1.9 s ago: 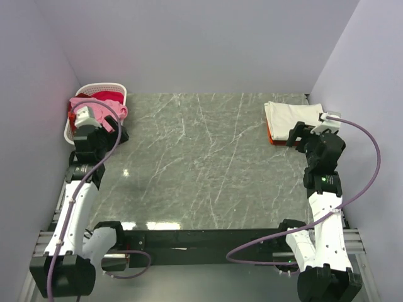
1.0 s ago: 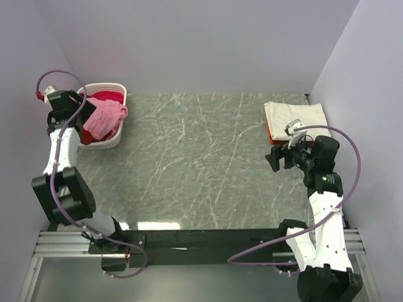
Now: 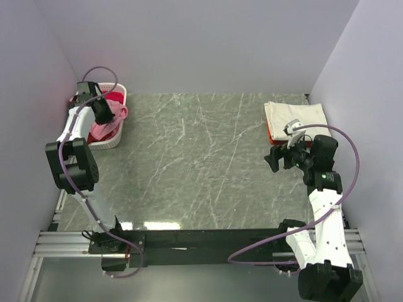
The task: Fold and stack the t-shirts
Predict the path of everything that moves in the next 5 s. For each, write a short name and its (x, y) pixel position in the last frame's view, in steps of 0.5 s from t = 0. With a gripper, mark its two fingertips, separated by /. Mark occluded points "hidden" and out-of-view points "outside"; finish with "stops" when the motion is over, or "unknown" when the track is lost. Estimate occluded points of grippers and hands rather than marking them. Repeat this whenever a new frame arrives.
pink t-shirt: (102, 117) (102, 94) (141, 96) (173, 106) (212, 150) (210, 175) (207, 179) (207, 179) (206, 176) (205, 173) (202, 173)
robot's left gripper: (113, 120)/(113, 120) (89, 43)/(89, 43) (135, 16)/(135, 16) (195, 41)/(195, 41) (220, 65)/(220, 65) (144, 129)/(160, 123) (183, 163)/(196, 165) (204, 186)/(218, 192) (207, 196)/(211, 198) (192, 182)/(192, 182) (169, 179)/(169, 179)
robot's right gripper: (265, 156)/(282, 145) (265, 156)/(283, 145) (267, 154)/(285, 144) (268, 154)/(287, 144) (270, 153)/(290, 144) (261, 168)/(274, 154) (241, 180)/(245, 163) (229, 177)/(235, 166) (231, 170)/(233, 168) (232, 159)/(232, 159) (231, 163)/(233, 161)

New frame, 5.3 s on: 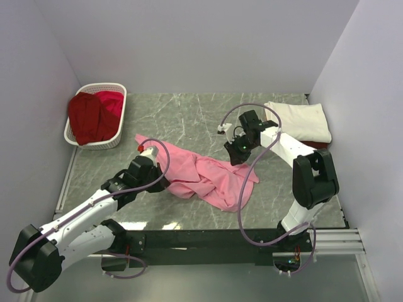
pink t-shirt: (200, 175) (199, 174) (198, 172) (220, 164) (253, 161) (237, 173) (197, 187) stops
robot's left gripper: (169, 183)/(169, 183) (169, 179)/(169, 179) (169, 178)/(169, 178) (184, 146)/(184, 146) (238, 152)/(238, 152) (180, 187)/(192, 190) (165, 182)/(182, 179) (153, 156)/(164, 148) (157, 150)/(169, 145) (161, 151)/(172, 149) (156, 152)/(164, 152)
robot's right gripper: (231, 165)/(233, 163) (233, 205)/(232, 195) (234, 203)/(234, 201) (254, 147)/(254, 147) (306, 96)/(306, 96) (192, 110)/(195, 105) (200, 132)/(206, 126) (202, 140)/(208, 136) (202, 136)/(209, 133) (203, 137)/(211, 134) (202, 138)/(209, 136)

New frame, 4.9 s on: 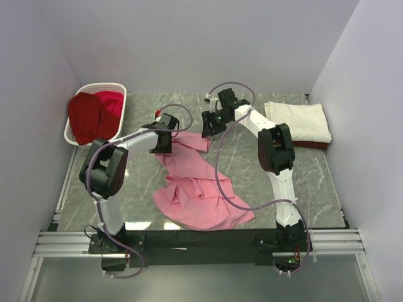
pink t-shirt: (197, 187) (197, 184) (189, 171) (181, 155) (194, 150) (207, 144) (216, 143) (211, 163) (201, 180) (198, 181) (198, 181)
robot's left gripper: (156, 152)/(165, 152) (160, 151)/(160, 151) (158, 112)/(158, 112) (190, 85)/(190, 85) (209, 95)/(209, 95) (208, 96)/(208, 96) (235, 91)/(235, 91) (185, 106)/(185, 106) (128, 168)/(135, 160) (144, 141)/(158, 137) (140, 148)/(155, 149)
robot's right gripper: (202, 137)/(210, 135) (205, 138)/(206, 138) (222, 91)/(222, 91) (262, 86)/(282, 66) (224, 146)/(229, 126) (237, 137)/(237, 137) (316, 74)/(316, 74) (264, 35)/(264, 35) (188, 115)/(200, 104) (240, 133)/(248, 124) (248, 169)/(255, 162)

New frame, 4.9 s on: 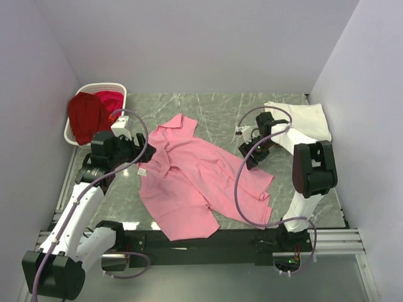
pink t-shirt: (198, 181) (198, 181) (199, 170) (200, 170) (199, 170) (194, 169) (193, 169) (193, 169) (194, 169) (196, 170) (205, 174)
robot's left gripper: (140, 148)/(155, 149) (142, 148)/(157, 150) (143, 148)/(157, 150) (171, 163)/(183, 171) (187, 186)/(197, 198) (185, 183)/(196, 195) (184, 179)/(195, 191) stops
robot's right gripper: (248, 169)/(255, 162) (253, 167)/(253, 167) (247, 117)/(247, 117) (248, 141)/(253, 133) (264, 177)/(267, 169) (254, 147)/(255, 145) (245, 140)/(249, 134) (247, 145)/(252, 140) (249, 144)/(249, 144) (260, 154)/(260, 154) (282, 195)/(282, 195)

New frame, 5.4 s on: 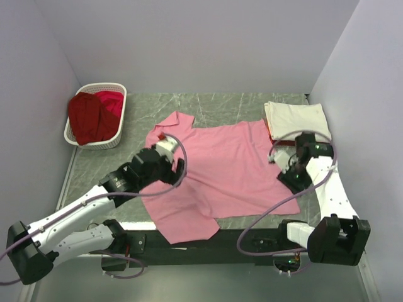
pink t-shirt: (211, 177) (211, 177) (211, 177) (210, 180) (207, 185) (207, 186) (207, 186) (207, 186) (206, 186) (205, 184) (204, 183)
robot's left gripper: (170, 163)/(186, 172) (170, 152)/(183, 152) (169, 162)/(176, 162) (163, 180)/(164, 180) (154, 161)/(170, 158) (152, 149)/(163, 155) (154, 140)/(162, 146) (156, 140)/(161, 143) (155, 138)/(155, 138) (144, 128)/(144, 128) (144, 119)/(144, 119)
robot's right gripper: (294, 196)/(301, 188) (241, 162)/(247, 158) (241, 156)/(248, 153) (238, 162)/(238, 162) (232, 164)/(235, 162) (229, 140)/(231, 137) (231, 142)/(233, 139) (231, 144)/(233, 141) (234, 143)/(236, 140) (237, 142)/(240, 140) (250, 129)/(255, 128)

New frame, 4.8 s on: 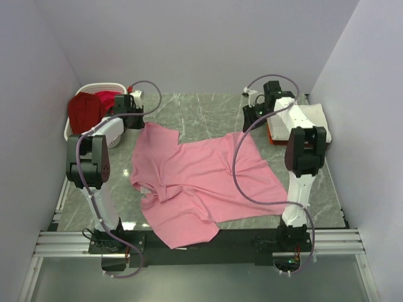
pink t-shirt: (204, 183) (203, 182) (202, 179) (199, 172) (196, 157) (197, 155) (197, 154) (196, 130) (202, 135) (209, 179) (203, 184)
robot's left gripper: (144, 124)/(144, 124) (143, 115)/(143, 115) (143, 111)/(143, 111) (140, 100)/(140, 100) (133, 95)/(133, 95) (136, 96)/(136, 96) (130, 95)/(130, 95) (96, 65)/(96, 65) (29, 70)/(29, 70) (96, 84)/(96, 84) (137, 118)/(137, 118)
robot's right gripper: (243, 131)/(247, 129) (249, 129)/(254, 128) (248, 130)/(251, 129) (249, 117)/(249, 117) (258, 101)/(258, 101) (255, 100)/(255, 100) (256, 99)/(256, 99) (282, 69)/(282, 69) (378, 71)/(378, 71) (302, 78)/(302, 78) (251, 108)/(251, 108)

